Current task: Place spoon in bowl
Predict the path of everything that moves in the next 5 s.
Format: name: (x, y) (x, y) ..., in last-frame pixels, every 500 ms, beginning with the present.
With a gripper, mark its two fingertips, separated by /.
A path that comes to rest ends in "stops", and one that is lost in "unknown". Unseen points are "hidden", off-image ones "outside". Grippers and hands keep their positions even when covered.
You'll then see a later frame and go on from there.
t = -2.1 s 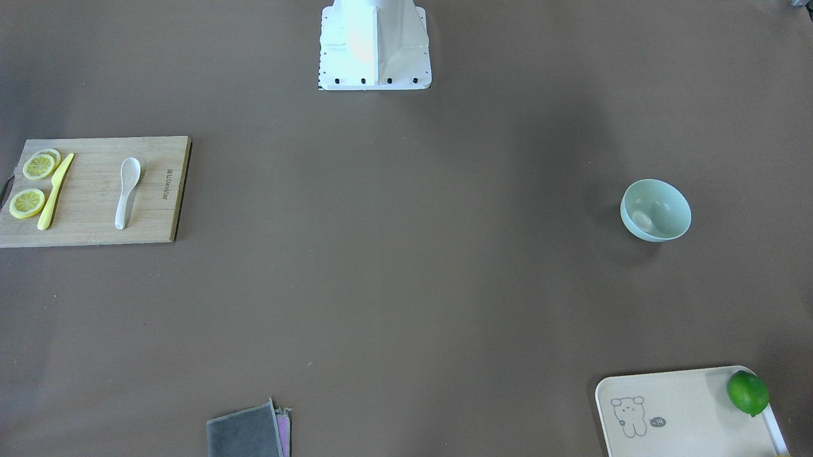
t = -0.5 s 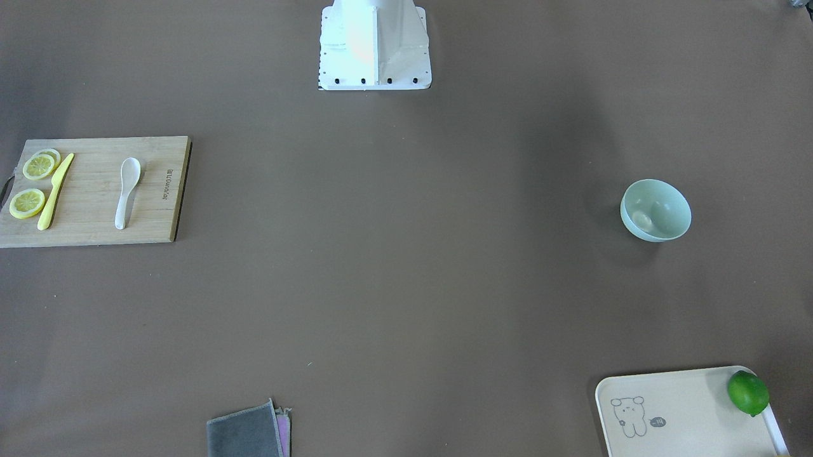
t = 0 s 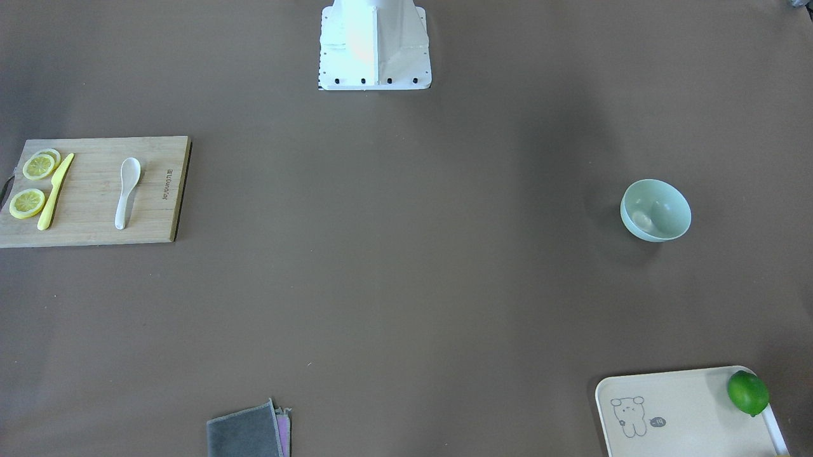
pale green bowl: (656, 211) (656, 211) (656, 211) (656, 211) (651, 213) (641, 214) (550, 211) (459, 209) (406, 204) (379, 206) (375, 206)
robot's left gripper: outside outside/(788, 162) (760, 206)/(715, 198) (726, 223)/(684, 214) (697, 224)/(670, 217) (677, 223)/(676, 222) (620, 224)/(619, 224) (489, 205)/(488, 205) (425, 199)/(423, 199) (409, 200)/(408, 201) (406, 200)/(404, 200)
robot's right gripper: outside outside outside outside outside outside outside (26, 192)/outside (121, 190)/(70, 198) (139, 194)/(90, 200) (140, 194)/(93, 197)

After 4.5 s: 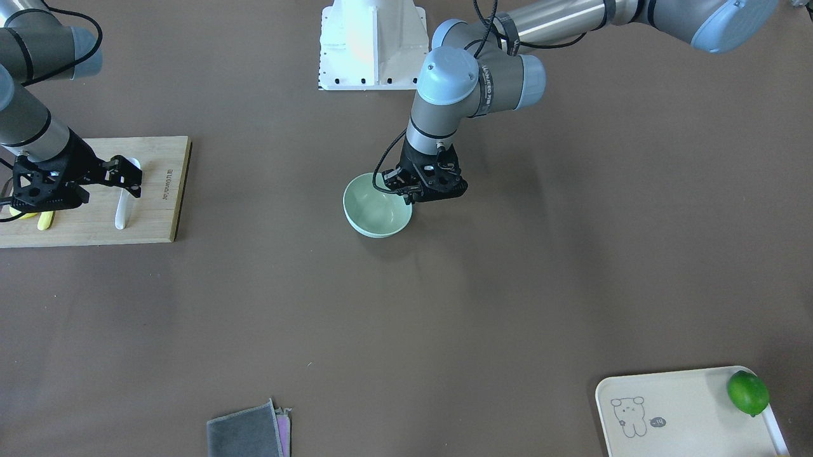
white spoon: (127, 189) (127, 189) (127, 189) (127, 189) (135, 187) (143, 186) (216, 196) (306, 208) (370, 218) stops
robot's left gripper: (409, 200)/(408, 201) (405, 200)/(404, 200) (411, 194)/(388, 196) (438, 176)/(392, 177) (453, 166)/(407, 166) (473, 160)/(426, 159) (584, 148)/(538, 142) (629, 154)/(582, 147) (628, 166)/(581, 159) (633, 170)/(587, 164) (647, 151)/(601, 142)
robot's right gripper: (139, 194)/(91, 200) (140, 194)/(93, 197) (141, 197)/(94, 200) (146, 198)/(107, 199) (141, 198)/(116, 199) (144, 195)/(135, 196) (233, 200)/(224, 200) (350, 220)/(341, 219) (378, 216)/(362, 215) (338, 215)/(292, 213) (176, 235)/(126, 233)

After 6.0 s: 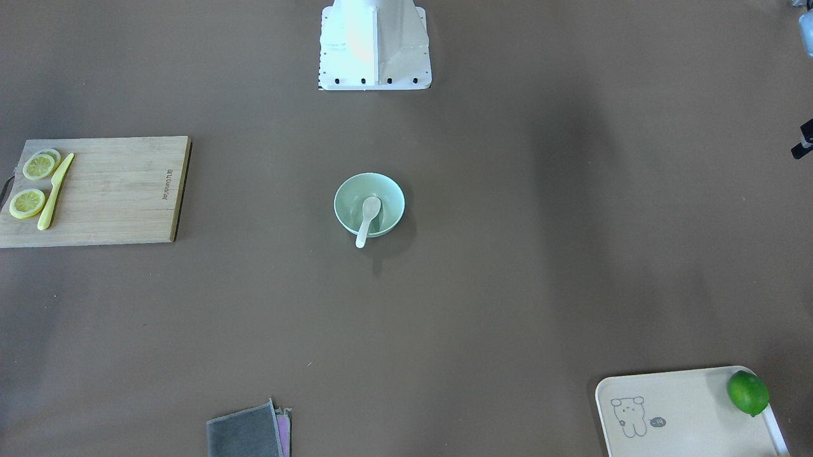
robot's left gripper: outside/(794, 155) outside outside outside outside stops

